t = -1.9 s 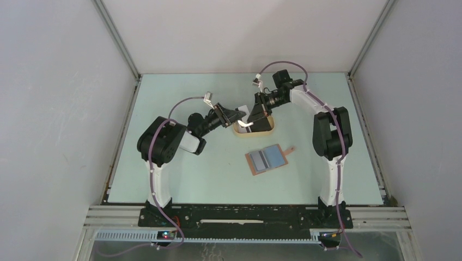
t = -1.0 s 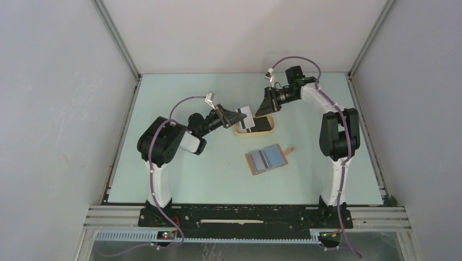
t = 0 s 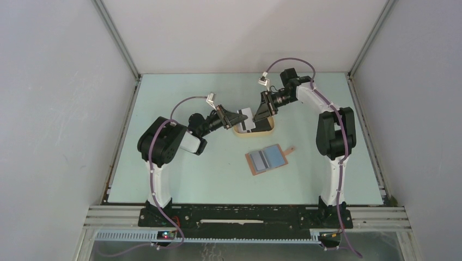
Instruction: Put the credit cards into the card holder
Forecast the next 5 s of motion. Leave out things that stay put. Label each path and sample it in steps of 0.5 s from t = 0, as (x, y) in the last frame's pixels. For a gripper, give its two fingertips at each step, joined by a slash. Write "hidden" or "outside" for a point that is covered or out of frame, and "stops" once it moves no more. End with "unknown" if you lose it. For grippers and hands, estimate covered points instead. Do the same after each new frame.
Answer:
white card with black stripe: (247, 119) (247, 119) (246, 120) (246, 120) (244, 119) (244, 126) (243, 138) (239, 151) stops
robot's left gripper: (247, 116)/(247, 116) (247, 117)/(247, 117) (247, 117)/(247, 117) (247, 117)/(247, 117) (246, 116)/(246, 116) (245, 116)/(245, 116) (249, 113)/(249, 112) (249, 114)/(249, 114) (243, 115)/(245, 114) (232, 113)/(236, 112) (215, 117)/(220, 118)
robot's right gripper: (254, 120)/(255, 119) (255, 120)/(256, 120) (254, 121)/(255, 121) (252, 121)/(254, 121) (251, 121)/(251, 122) (249, 121)/(249, 121) (252, 119)/(252, 119) (253, 120)/(253, 120) (254, 120)/(254, 120) (257, 119)/(257, 119) (263, 116)/(263, 116)

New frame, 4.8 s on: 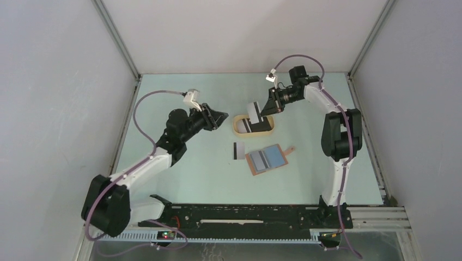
white card with black stripe: (239, 151) (239, 151) (239, 151) (239, 151) (239, 151) (239, 151) (239, 151) (239, 155) (238, 168) (236, 178) (233, 184)
white card with black stripe: (255, 112) (252, 121) (254, 123) (256, 124) hidden hidden (256, 123) (256, 123) hidden hidden (256, 123)
robot's left gripper: (222, 114)/(227, 114) (201, 123)/(212, 124) (199, 136)/(214, 136) (211, 143)/(219, 142) (215, 161)/(222, 159) (214, 158)/(221, 156) (211, 156)/(219, 155) (210, 159)/(219, 160) (217, 164)/(226, 168) (230, 177)/(236, 189) (225, 186)/(233, 191)
robot's right gripper: (261, 115)/(261, 115) (262, 123)/(262, 123) (260, 123)/(260, 123) (263, 120)/(266, 116) (250, 154)/(248, 148) (244, 149)/(241, 141) (242, 150)/(241, 140) (238, 149)/(238, 140) (239, 163)/(238, 157) (240, 176)/(240, 170) (238, 180)/(238, 174)

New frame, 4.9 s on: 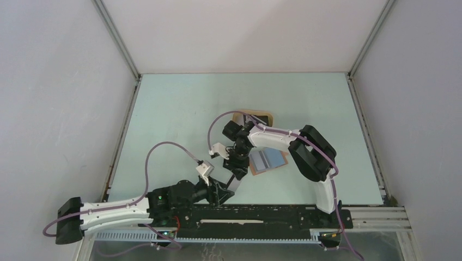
white card with black stripe: (233, 184) (232, 187) (230, 190) stops
robot's left gripper: (226, 185)/(234, 192) (223, 195)/(231, 194) (223, 202)/(230, 196) (222, 202)/(228, 193) (222, 203)/(229, 194) (223, 203)/(229, 195) (226, 205)/(232, 197) (226, 208)/(232, 200) (219, 204)/(226, 196) (221, 203)/(228, 195) (224, 202)/(231, 194)
robot's right gripper: (238, 180)/(238, 173) (235, 183)/(236, 177) (233, 185)/(234, 180) (232, 186)/(233, 181) stops

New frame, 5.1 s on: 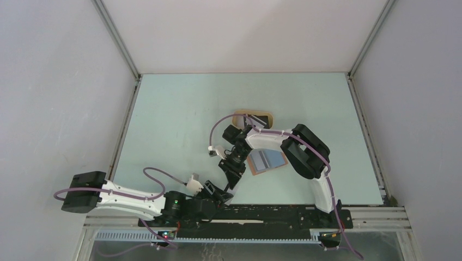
robot's left gripper: (224, 202)/(231, 194) (223, 202)/(230, 194) (220, 189)/(224, 181) (210, 161)/(227, 157) (219, 169)/(227, 167) (222, 175)/(223, 175) (223, 174)/(223, 174) (222, 174)/(223, 174) (223, 174)/(224, 174) (227, 190)/(229, 188) (226, 198)/(229, 195)
robot's right gripper: (231, 188)/(233, 184) (231, 188)/(233, 185) (237, 173)/(237, 168) (259, 174)/(253, 164) (252, 199)/(243, 192) (236, 199)/(230, 191) (234, 207)/(227, 198) (233, 205)/(226, 197) (237, 179)/(234, 170) (236, 177)/(238, 172) (231, 178)/(234, 176)

